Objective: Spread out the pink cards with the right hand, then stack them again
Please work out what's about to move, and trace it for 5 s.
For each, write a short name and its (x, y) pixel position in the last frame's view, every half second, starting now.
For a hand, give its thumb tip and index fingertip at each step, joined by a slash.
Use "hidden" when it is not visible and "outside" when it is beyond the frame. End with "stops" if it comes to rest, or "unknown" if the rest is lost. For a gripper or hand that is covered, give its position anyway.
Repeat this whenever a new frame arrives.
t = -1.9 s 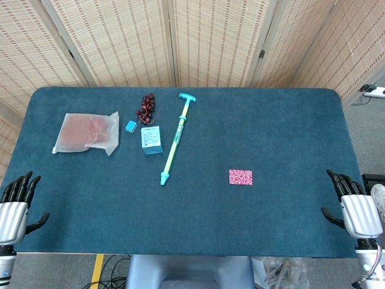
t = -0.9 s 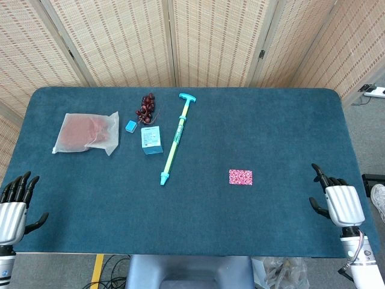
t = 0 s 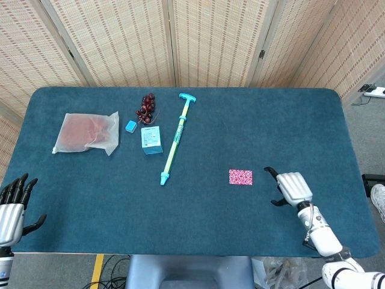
pink patterned card: (241, 177) (241, 177) (241, 177) (239, 180) (236, 191) (236, 194) (237, 200) stops
pink patterned card: (241, 177) (241, 177) (241, 177) (239, 180) (237, 185) (237, 185) (237, 185) (237, 185) (240, 186) (248, 191) (254, 194)
right robot hand: (271, 201)/(265, 169) (254, 194)/(246, 170) (249, 196)/(241, 173) (246, 200)/(237, 178) (245, 210)/(234, 189) (245, 210)/(235, 189) (247, 216)/(236, 194) (248, 210)/(237, 187) (248, 208)/(238, 184) (256, 210)/(246, 187) (264, 214)/(255, 190)

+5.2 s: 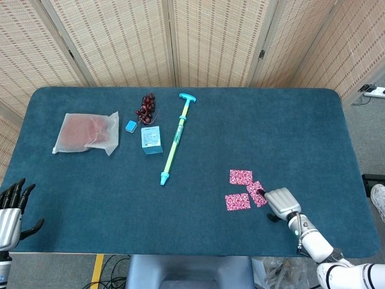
pink patterned card: (257, 194) (259, 193) (265, 193) (264, 193) (262, 195) (260, 200) (261, 202) (261, 202) (262, 201) (268, 200) (268, 200)
right robot hand: (268, 215)/(258, 191) (268, 225)/(256, 202) (280, 222)/(270, 197) (279, 209)/(270, 184) (268, 208)/(259, 185) (266, 218)/(256, 195) (273, 228)/(262, 205) (284, 226)/(273, 202) (277, 230)/(264, 207) (285, 223)/(274, 199) (280, 203)/(271, 179)

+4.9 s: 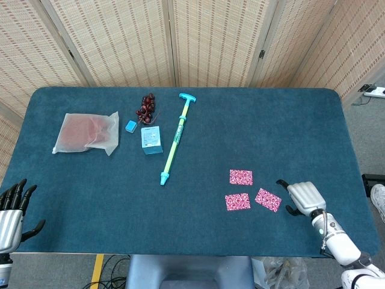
pink patterned card: (241, 177) (241, 177) (241, 177) (240, 177) (240, 176) (240, 177) (239, 183) (238, 198) (237, 202) stops
right robot hand: (286, 207)/(277, 182) (259, 191)/(252, 170) (245, 187)/(240, 167) (243, 186)/(239, 167) (242, 185)/(238, 167) (242, 186)/(238, 168) (242, 192)/(238, 174) (241, 207)/(235, 189) (240, 210)/(234, 192) (241, 209)/(233, 187) (254, 210)/(246, 185)

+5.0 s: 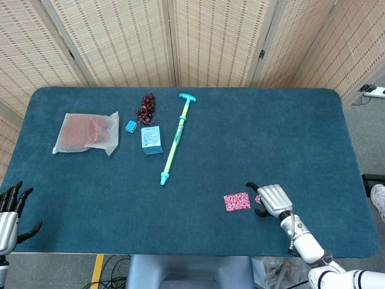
right robot hand: (254, 210)/(246, 185) (268, 213)/(261, 184) (270, 213)/(264, 184) (271, 213)/(264, 184) (277, 208)/(271, 178) (271, 211)/(265, 182) (273, 210)/(268, 182) (280, 200)/(275, 172) (272, 208)/(266, 180) (272, 207)/(269, 184) (272, 207)/(269, 187)

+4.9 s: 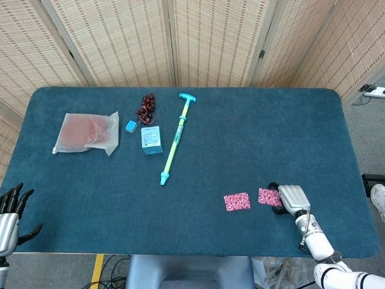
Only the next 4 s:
pink patterned card: (270, 197) (270, 197) (265, 196) (251, 196) (241, 199) (238, 202) stops
left robot hand: (42, 224)/(34, 190) (43, 224)/(35, 190) (42, 224)/(34, 190) (41, 224)/(32, 190) (40, 224)/(30, 190) (39, 224)/(30, 191) (39, 225)/(30, 191) (41, 221)/(31, 187) (50, 216)/(42, 182)
right robot hand: (272, 207)/(269, 187) (272, 207)/(269, 187) (268, 206)/(264, 187) (255, 205)/(249, 187) (246, 207)/(237, 189) (244, 209)/(235, 191) (244, 210)/(235, 192) (257, 198)/(249, 178) (304, 197)/(304, 163)

